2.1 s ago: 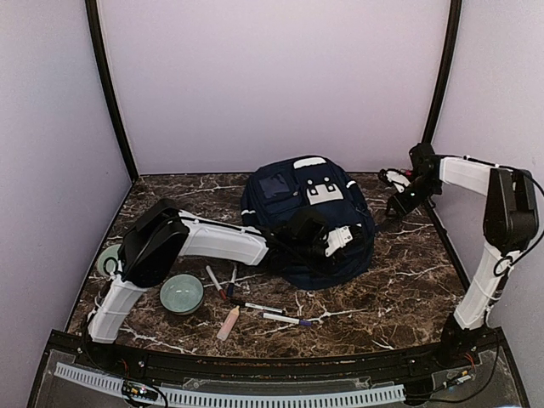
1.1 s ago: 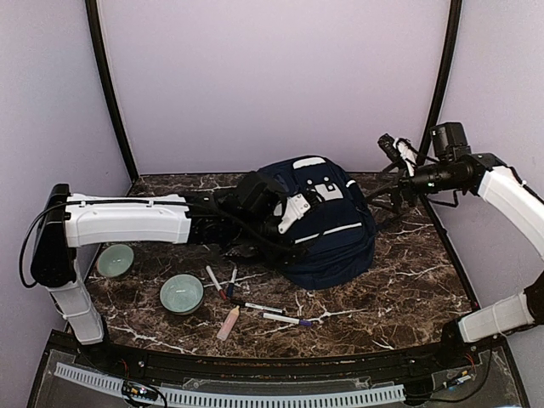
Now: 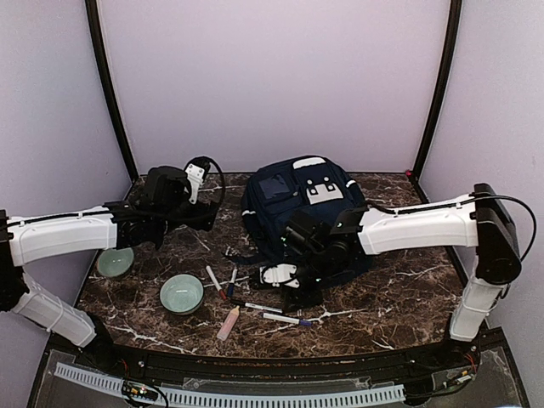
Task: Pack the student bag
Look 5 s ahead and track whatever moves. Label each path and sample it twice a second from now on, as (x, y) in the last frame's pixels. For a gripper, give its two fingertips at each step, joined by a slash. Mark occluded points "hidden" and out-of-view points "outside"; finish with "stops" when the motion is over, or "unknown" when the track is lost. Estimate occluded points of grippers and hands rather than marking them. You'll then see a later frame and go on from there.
white marker with purple cap: (286, 320) (286, 320) (287, 320) (304, 323) (316, 325) (316, 324) (331, 314) (345, 301) (359, 287) (373, 273) (377, 269)
robot's left gripper: (188, 192)/(218, 205) (185, 185)/(214, 197) (187, 186)/(214, 198) (188, 186)/(215, 198) (189, 187)/(216, 199) (191, 188)/(217, 201) (204, 195)/(227, 211) (289, 235)/(300, 255) (306, 247)/(313, 266) (315, 242)/(322, 262) (319, 229)/(327, 249)
robot's right gripper: (286, 310)/(284, 297) (287, 317)/(286, 306) (287, 326)/(286, 316) (298, 323)/(298, 321) (317, 330)/(314, 319) (317, 330)/(316, 321) (329, 323)/(328, 320) (364, 283)/(364, 280) (378, 266)/(379, 263) (378, 267)/(379, 265) (378, 271)/(379, 268)

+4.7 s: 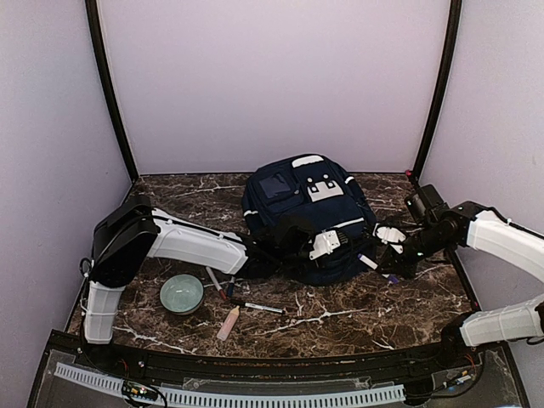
white marker with purple cap: (377, 269) (377, 269) (377, 268) (377, 267) hidden hidden hidden hidden (306, 211) stops
robot's left gripper: (317, 236)/(324, 256) (317, 232)/(324, 251) (316, 235)/(321, 249) (318, 233)/(319, 235) (292, 204)/(293, 206) (289, 204)/(290, 205) (290, 205)/(291, 206) (291, 204)/(292, 205) (291, 204)/(292, 205) (291, 205)/(292, 206) (282, 197)/(292, 205)
robot's right gripper: (378, 270)/(379, 267) (378, 270)/(379, 268) (378, 270)/(379, 267) (377, 264)/(378, 262) (357, 237)/(357, 234) (320, 237)/(320, 234) (312, 228)/(312, 225) (315, 225)/(316, 211) (329, 214)/(334, 199) (312, 212)/(318, 196) (317, 202)/(317, 200)

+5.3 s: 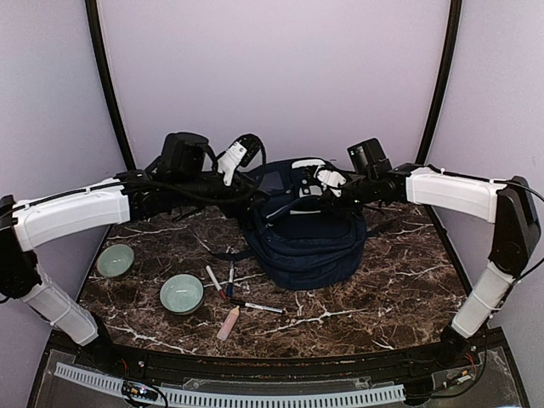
robot's left gripper: (256, 186)/(270, 199) (260, 278)/(263, 293) (263, 299)/(264, 314) (262, 305)/(263, 310) (270, 308)/(270, 312) (290, 299)/(290, 302) (325, 251)/(325, 255) (320, 220)/(320, 224) (320, 221)/(320, 225) (318, 216)/(318, 219) (318, 211)/(320, 226)

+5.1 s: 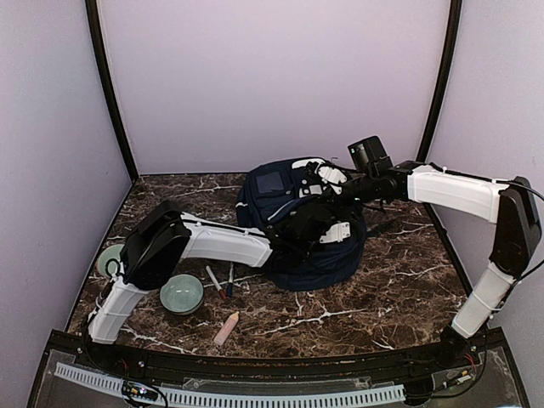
white marker with blue cap: (230, 280) (230, 280) hidden hidden (230, 280) (230, 280) (231, 279) (233, 279) (234, 279) (232, 279) (242, 272)
robot's left gripper: (318, 211)/(321, 227) (324, 230)/(327, 249) (286, 263)/(296, 282) (226, 311)/(239, 326) (215, 277)/(231, 282) (225, 270)/(233, 272) (231, 269)/(234, 269) (239, 271)/(239, 271) (230, 269)/(239, 271) (235, 274)/(237, 275) (235, 267)/(237, 267)

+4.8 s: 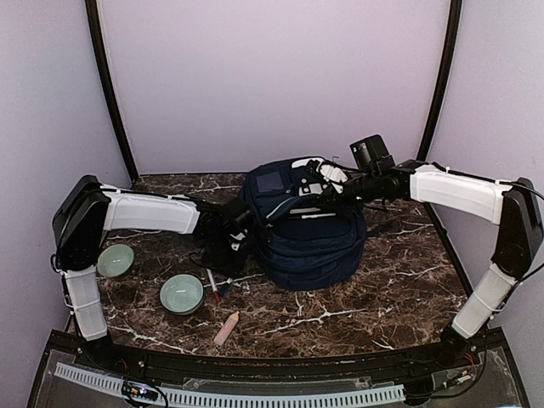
white marker with blue cap: (231, 279) (252, 264) (308, 228) hidden hidden hidden hidden hidden (310, 212) stops
robot's left gripper: (232, 275)/(234, 275) (254, 264)/(256, 265) (304, 230)/(306, 232) (315, 239)/(316, 242) (316, 223)/(316, 225) (314, 221)/(314, 224) (311, 213)/(311, 223) (331, 228)/(332, 241) (274, 273)/(279, 285) (223, 310)/(235, 324) (217, 315)/(230, 324)

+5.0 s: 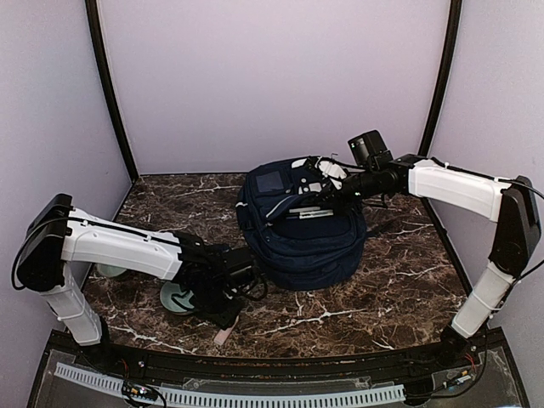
pink pencil-shaped highlighter: (226, 328) (226, 328) (233, 326) (256, 309) hidden hidden hidden hidden hidden hidden hidden
robot's left gripper: (218, 316)/(232, 324) (225, 321)/(235, 328) (231, 322)/(238, 327) (258, 303)/(265, 308) (301, 252)/(307, 261) (321, 236)/(322, 245) (321, 219)/(321, 227) (317, 219)/(317, 227) (309, 211)/(309, 219) (317, 211)/(317, 226) (321, 214)/(323, 232)

